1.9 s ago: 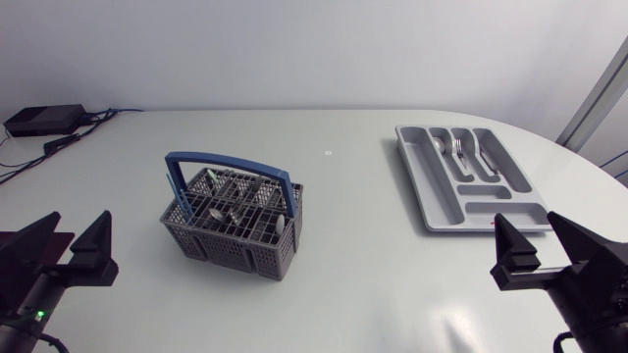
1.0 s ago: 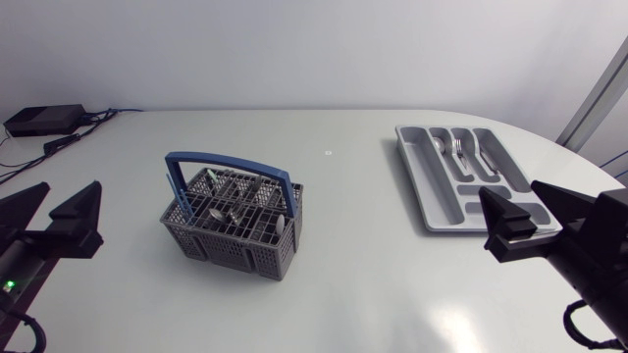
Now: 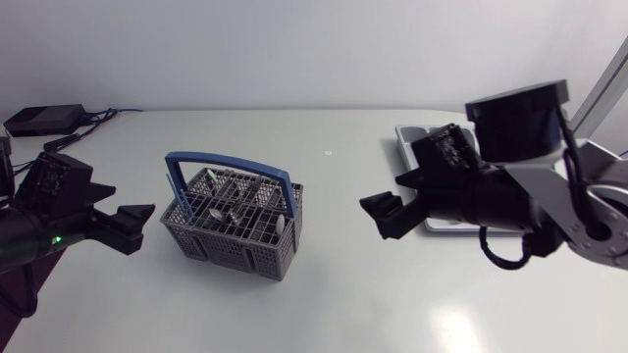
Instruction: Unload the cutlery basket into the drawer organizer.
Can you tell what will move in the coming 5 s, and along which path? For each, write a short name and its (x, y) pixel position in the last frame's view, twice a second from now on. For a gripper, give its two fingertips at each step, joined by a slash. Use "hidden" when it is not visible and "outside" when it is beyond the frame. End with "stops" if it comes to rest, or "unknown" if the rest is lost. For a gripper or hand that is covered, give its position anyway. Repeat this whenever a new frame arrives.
gray cutlery basket with blue handle: (234, 220) (234, 220) (234, 220) (237, 220) (275, 217) (305, 207) stops
blue chopstick: (184, 210) (184, 210) (184, 210) (185, 211) (224, 215) (261, 206) stops
blue chopstick: (193, 219) (193, 219) (194, 219) (195, 220) (237, 223) (269, 212) stops
silver fork: (240, 227) (240, 227) (241, 227) (243, 227) (296, 227) (328, 215) stops
robot's left gripper: (119, 196)/(162, 217) (152, 196)/(179, 218) (157, 196)/(180, 223) (162, 193)/(184, 222) (167, 194)/(188, 224) (175, 192)/(196, 227) (208, 169)/(227, 201) (242, 185)/(255, 202) (252, 179)/(266, 194) (258, 180)/(273, 192) (255, 178)/(271, 190)
robot's right gripper: (358, 206)/(397, 182) (311, 212)/(338, 178) (279, 208)/(294, 182) (282, 195)/(284, 189) (329, 191)/(330, 185) (361, 186)/(364, 155) (382, 210)/(397, 172) (399, 247)/(417, 203) (399, 269)/(418, 222) (401, 276)/(420, 227) (400, 282)/(418, 233)

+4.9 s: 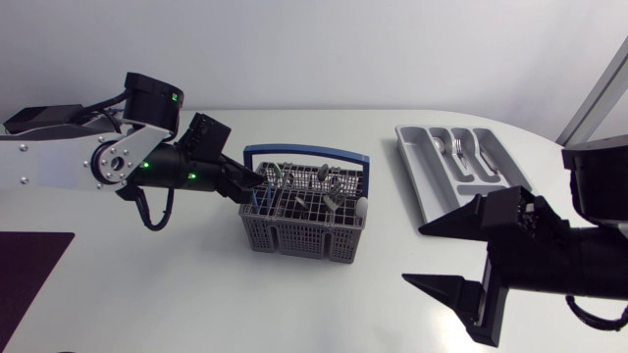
blue chopstick: (257, 204) (264, 192) (272, 181) (284, 180) (304, 203) (310, 206) (328, 200) (388, 186) (447, 173) (452, 178) (442, 188)
robot's left gripper: (256, 182)/(272, 193) (247, 152)/(264, 164) (224, 71)/(246, 82) (287, 144)/(288, 145) (312, 167)/(313, 168) (315, 165)/(316, 166) (309, 145)/(315, 147) (202, 64)/(214, 64) (231, 156)/(247, 172) (236, 189)/(252, 209) (242, 186)/(253, 218)
robot's right gripper: (401, 281)/(419, 233) (397, 286)/(415, 236) (381, 273)/(401, 215) (308, 252)/(331, 198) (301, 214)/(315, 190) (301, 214)/(304, 208) (304, 227)/(304, 226) (395, 204)/(395, 203) (452, 176)/(452, 176) (434, 177)/(435, 177) (419, 184)/(428, 184)

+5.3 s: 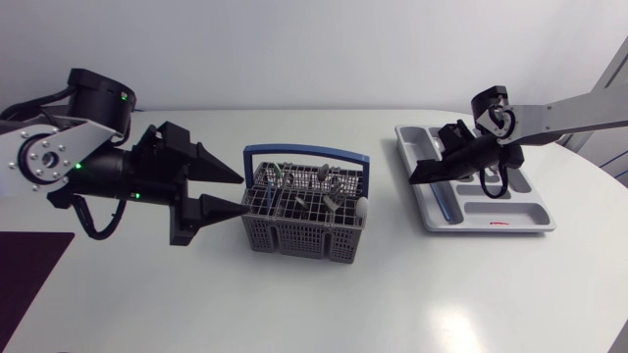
blue chopstick: (269, 212) (269, 212) (269, 212) (267, 205) (265, 199) (258, 183) (251, 167) (252, 165) (257, 170) (263, 166) (307, 147)
robot's left gripper: (245, 188)/(250, 222) (256, 190)/(259, 217) (268, 197)/(269, 212) (275, 201)/(276, 207) (270, 184)/(270, 186) (245, 114)/(246, 116) (238, 119)/(238, 120) (247, 142)/(247, 143) (249, 143)/(249, 144) (248, 141)/(248, 142) (188, 26)/(185, 24)
robot's right gripper: (409, 184)/(430, 182) (391, 179)/(417, 171) (384, 183)/(410, 173) (387, 183)/(413, 173) (384, 178)/(411, 167) (382, 150)/(411, 128) (309, 209)/(332, 172) (269, 221)/(288, 190) (262, 203)/(272, 188) (262, 198)/(263, 197) (307, 165)/(308, 164)

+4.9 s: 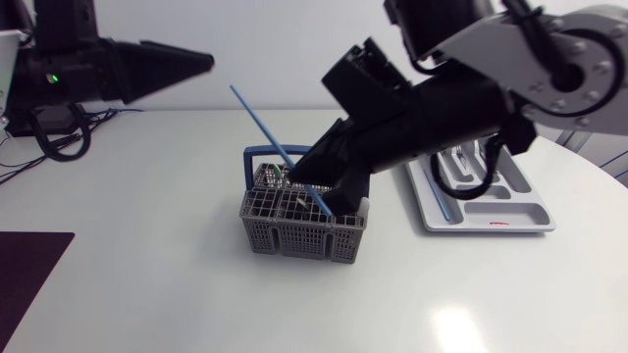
blue chopstick: (281, 151) (415, 130) (449, 139) (447, 147) (439, 168) (438, 190) stops
silver fork: (334, 214) (334, 214) (334, 214) (334, 214) (334, 214) (334, 214) (335, 212) (335, 212) (335, 200) (331, 190) (327, 192)
robot's left gripper: (218, 71)/(215, 77) (206, 31)/(209, 21) (243, 87)/(262, 95) (273, 129)/(299, 151) (299, 160)/(322, 194) (318, 172)/(333, 217) (334, 194)/(342, 232) (346, 208)/(348, 214) (348, 189)/(348, 190) (346, 171)/(347, 172) (335, 179)/(336, 180)
robot's right gripper: (287, 180)/(287, 179) (419, 145)/(420, 144) (445, 160)/(446, 159) (445, 164)/(445, 164) (435, 175)/(435, 174) (416, 186)/(438, 184) (426, 195)/(454, 188) (428, 206)/(455, 197) (430, 205)/(458, 195) stops

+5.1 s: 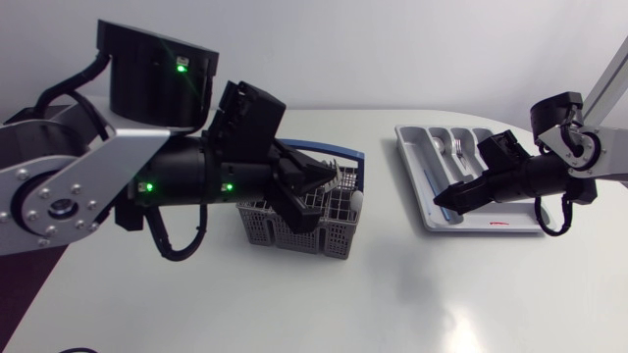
silver fork: (326, 193) (320, 196) (317, 212) (338, 231) (364, 250) (385, 267) (386, 271) (385, 266) (386, 256) (388, 259) (389, 263)
robot's left gripper: (334, 183)/(335, 184) (327, 180)/(328, 181) (323, 202)/(324, 203) (356, 198)/(357, 200) (390, 266)/(390, 268) (396, 271)/(396, 272) (395, 276)/(396, 278) (396, 272)/(397, 274) (399, 262)/(399, 264) stops
robot's right gripper: (431, 204)/(460, 193) (424, 205)/(452, 193) (420, 198)/(448, 185) (412, 253)/(420, 205) (399, 294)/(395, 234) (384, 305)/(381, 273) (377, 287)/(377, 282) (376, 291)/(376, 288) (377, 300)/(378, 269) (383, 293)/(386, 260) (373, 282)/(374, 270)

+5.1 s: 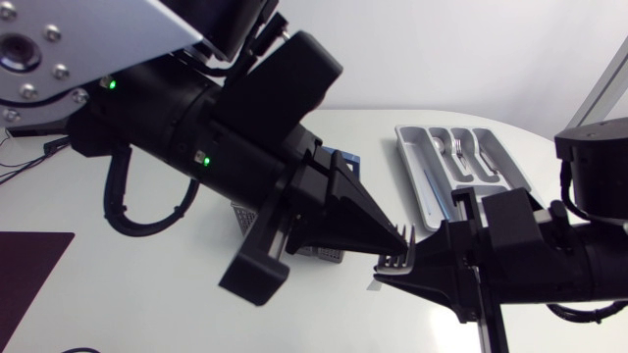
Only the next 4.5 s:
silver fork: (389, 264) (398, 252) (432, 215) (470, 154) (476, 138) (476, 136) (474, 147) (462, 160) stops
robot's left gripper: (401, 265)/(401, 266) (396, 238)/(397, 239) (356, 150)/(381, 185) (321, 170)/(346, 204) (300, 170)/(324, 203) (288, 171)/(312, 204) (286, 169)/(313, 205) (284, 167)/(311, 203) (274, 185)/(299, 225) (278, 205)/(298, 248)
robot's right gripper: (372, 280)/(372, 273) (374, 287)/(374, 286) (426, 232)/(426, 232) (472, 158)/(472, 158) (476, 145)/(476, 145) (479, 146)/(479, 146) (477, 154)/(483, 153) (469, 156)/(491, 153) (433, 142)/(463, 132) (395, 180)/(424, 168)

